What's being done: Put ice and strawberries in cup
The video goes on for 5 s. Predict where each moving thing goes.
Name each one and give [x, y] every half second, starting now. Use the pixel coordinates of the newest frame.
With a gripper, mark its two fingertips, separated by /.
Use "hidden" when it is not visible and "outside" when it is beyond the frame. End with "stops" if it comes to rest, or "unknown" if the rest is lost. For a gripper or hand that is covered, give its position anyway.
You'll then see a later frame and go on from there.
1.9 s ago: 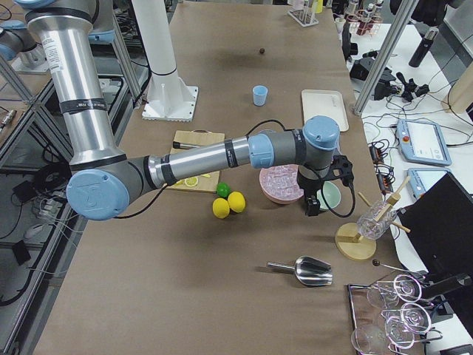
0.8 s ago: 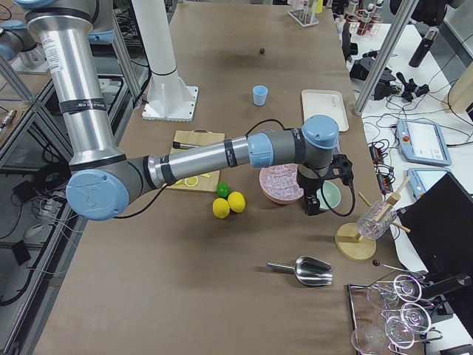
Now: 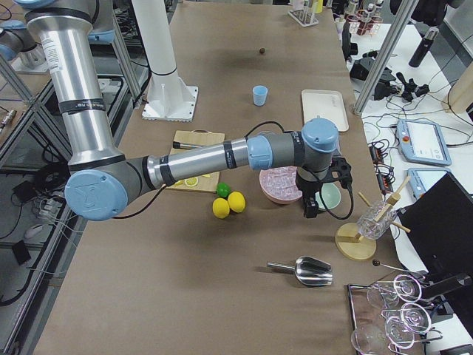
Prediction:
clear ice cube: [273, 189] [273, 189] [273, 189] [273, 189] [273, 189] [273, 189] [273, 189] [273, 189] [272, 187] [277, 174] [284, 157]
robot's right gripper: [302, 191]/[307, 215] [302, 190]/[307, 214] [299, 177]/[304, 200] [290, 159]/[293, 179] [278, 159]/[280, 179] [272, 165]/[274, 183] [270, 171]/[272, 189] [269, 175]/[271, 191] [269, 179]/[270, 187] [270, 178]/[271, 184] [276, 169]/[277, 176]

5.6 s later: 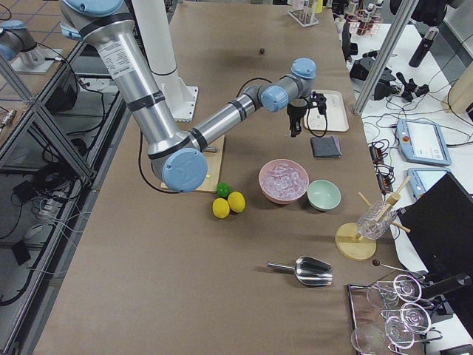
clear ice cube: [293, 135] [287, 106] [274, 94] [261, 83] hidden hidden hidden hidden hidden hidden hidden
robot's right gripper: [292, 131]/[293, 137] [285, 101]/[286, 107] [271, 83]/[272, 88] [259, 79]/[260, 83] [259, 81]/[261, 86] [259, 85]/[261, 89] [258, 85]/[259, 91] [266, 80]/[269, 92] [284, 98]/[287, 111] [285, 135]/[290, 150] [273, 169]/[281, 186]

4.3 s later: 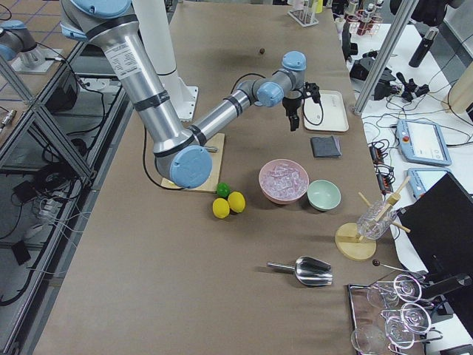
robot's right gripper: [288, 116]/[292, 130] [277, 157]/[284, 173] [275, 180]/[283, 197] [283, 173]/[291, 189] [279, 165]/[287, 181] [277, 174]/[285, 189] [278, 178]/[286, 192] [279, 180]/[285, 191] [280, 181]/[284, 188] stops

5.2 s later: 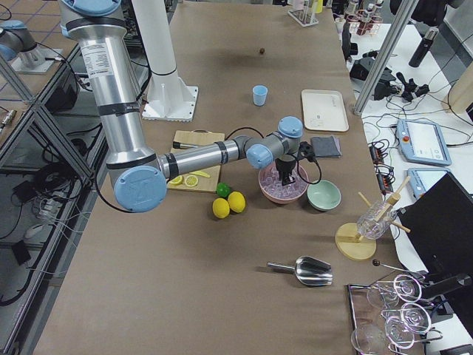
clear ice cube: [285, 185] [285, 182] [286, 178] [288, 163] [289, 138] [290, 112] [270, 93] [259, 82] [259, 85] [259, 87] [258, 89]
robot's right gripper: [282, 180]/[284, 185] [282, 179]/[284, 183] [283, 175]/[285, 179] [283, 165]/[286, 170] [291, 140]/[293, 144] [288, 108]/[289, 112] [271, 84]/[272, 88] [253, 78]/[253, 81] [255, 80]/[256, 83] [258, 84]/[259, 87] [255, 87]/[255, 90]

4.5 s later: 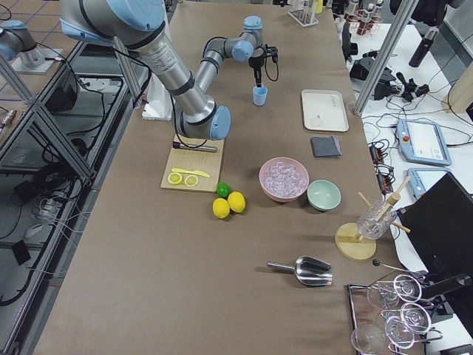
robot's right gripper: [258, 84]/[259, 87] [255, 87]/[255, 90] [255, 87]/[256, 90] [257, 84]/[258, 91] [268, 82]/[269, 91] [279, 105]/[282, 114] [288, 135]/[293, 146] [281, 163]/[288, 174] [278, 173]/[285, 184] stops

